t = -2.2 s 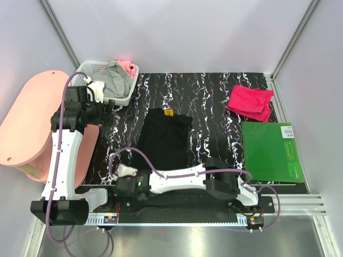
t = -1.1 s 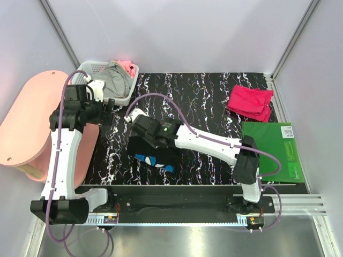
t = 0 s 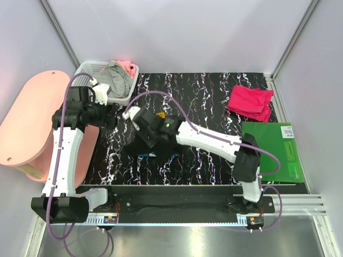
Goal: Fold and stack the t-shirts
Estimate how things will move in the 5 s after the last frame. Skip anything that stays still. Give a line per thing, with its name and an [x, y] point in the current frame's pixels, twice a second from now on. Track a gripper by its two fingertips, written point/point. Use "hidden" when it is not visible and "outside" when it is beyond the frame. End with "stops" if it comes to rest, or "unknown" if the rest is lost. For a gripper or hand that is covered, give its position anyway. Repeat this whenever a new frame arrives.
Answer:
black t-shirt with blue and white print: [154, 139] [154, 156] [151, 168] [151, 168] [154, 163] [158, 157] [157, 163] [155, 170] [154, 176] [159, 168] [160, 160]
robot's left gripper: [97, 117]/[117, 123] [96, 117]/[116, 122] [121, 121]/[136, 130] [138, 150]/[145, 162] [143, 161]/[148, 172] [157, 140]/[165, 151] [156, 137]/[164, 148] [148, 146]/[155, 159] [156, 165]/[162, 178] [163, 139]/[172, 149] [164, 132]/[175, 141]
robot's right gripper: [147, 139]/[147, 139] [139, 178]/[139, 178] [139, 189]/[139, 189] [143, 189]/[143, 189] [144, 187]/[144, 187] [151, 174]/[151, 174] [150, 174]/[150, 174] [151, 206]/[151, 206] [151, 206]/[151, 206] [153, 187]/[153, 187] [161, 178]/[161, 178]

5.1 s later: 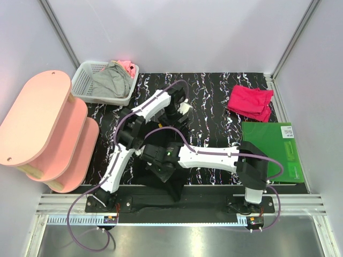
black t-shirt with blue and white print: [161, 158] [161, 156] [159, 167] [159, 164] [158, 158] [156, 153] [160, 144] [165, 132] [173, 124] stops
robot's left gripper: [165, 130]/[176, 138] [155, 133]/[166, 143] [146, 153]/[155, 164] [146, 152]/[155, 163] [127, 115]/[141, 124] [119, 127]/[133, 134] [119, 132]/[132, 140] [119, 135]/[132, 143] [140, 140]/[150, 150] [153, 117]/[165, 123] [151, 122]/[163, 127]
robot's right gripper: [163, 178]/[163, 178] [153, 179]/[153, 179] [150, 195]/[150, 195] [149, 183]/[149, 183] [150, 169]/[150, 169] [146, 156]/[146, 156] [164, 129]/[164, 129] [167, 122]/[167, 122] [175, 113]/[188, 110] [178, 99]/[193, 97] [171, 128]/[179, 128]

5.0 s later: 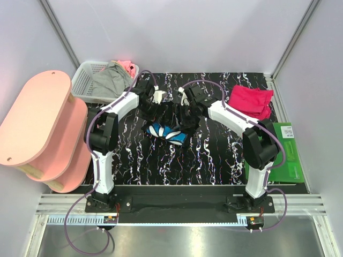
black t-shirt with blue and white print: [173, 123] [172, 124] [171, 124] [170, 125] [170, 125] [171, 125] [173, 126] [174, 127] [174, 128] [174, 130] [171, 132]
robot's left gripper: [151, 122]/[164, 126] [150, 124]/[162, 130] [148, 125]/[161, 130] [136, 105]/[150, 110] [129, 116]/[143, 123] [156, 135]/[167, 143] [161, 132]/[173, 137] [169, 138]/[179, 141] [180, 133]/[185, 137] [175, 151]/[183, 150] [160, 145]/[168, 141]
robot's right gripper: [171, 128]/[179, 128] [182, 117]/[188, 118] [201, 103]/[206, 104] [172, 107]/[176, 108] [173, 124]/[176, 127] [175, 125]/[178, 128] [177, 126]/[180, 129] [178, 127]/[180, 129] [177, 128]/[179, 130] [176, 129]/[177, 131] [173, 139]/[174, 140]

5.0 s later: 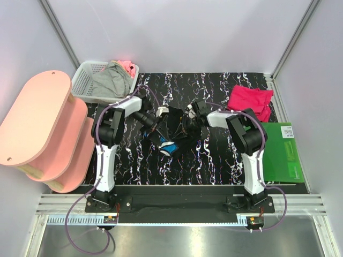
black t-shirt with blue and white print: [171, 132] [172, 133] [173, 134] [173, 135] [173, 136] [172, 137] [170, 139] [170, 138] [201, 105] [229, 88] [247, 95]
robot's left gripper: [161, 145]/[169, 141] [154, 139]/[163, 139] [150, 125]/[160, 135] [159, 134]/[170, 144] [161, 136]/[171, 147] [160, 137]/[171, 148] [159, 138]/[170, 150] [153, 125]/[164, 138] [120, 123]/[136, 135] [118, 134]/[133, 145] [117, 138]/[132, 148]
robot's right gripper: [173, 138]/[174, 139] [170, 145]/[175, 148] [192, 109]/[201, 117] [194, 116]/[203, 124] [182, 128]/[189, 135] [179, 134]/[184, 139] [172, 140]/[173, 141] [174, 138]/[175, 138] [200, 102]/[200, 102] [231, 84]/[231, 84] [250, 87]/[250, 88]

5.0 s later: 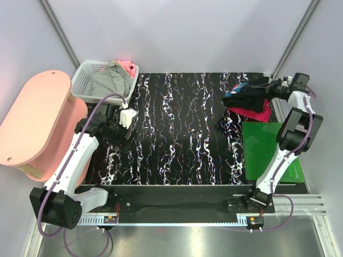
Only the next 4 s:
black t-shirt with blue and white print: [248, 95] [256, 90] [251, 95] [250, 99] [251, 105] [251, 105] [251, 107] [252, 107] [254, 106]
robot's left gripper: [117, 138]/[132, 148] [116, 139]/[131, 150] [118, 140]/[132, 151] [118, 140]/[132, 151] [118, 140]/[132, 151] [117, 138]/[132, 149] [114, 135]/[130, 145] [110, 133]/[127, 142] [110, 133]/[127, 141]
robot's right gripper: [252, 89]/[252, 89] [261, 83]/[261, 83] [255, 87]/[256, 88] [253, 92]/[254, 98] [265, 99]/[276, 111] [252, 82]/[260, 95] [242, 103]/[251, 115] [208, 76]/[222, 83] [197, 131]/[213, 132]

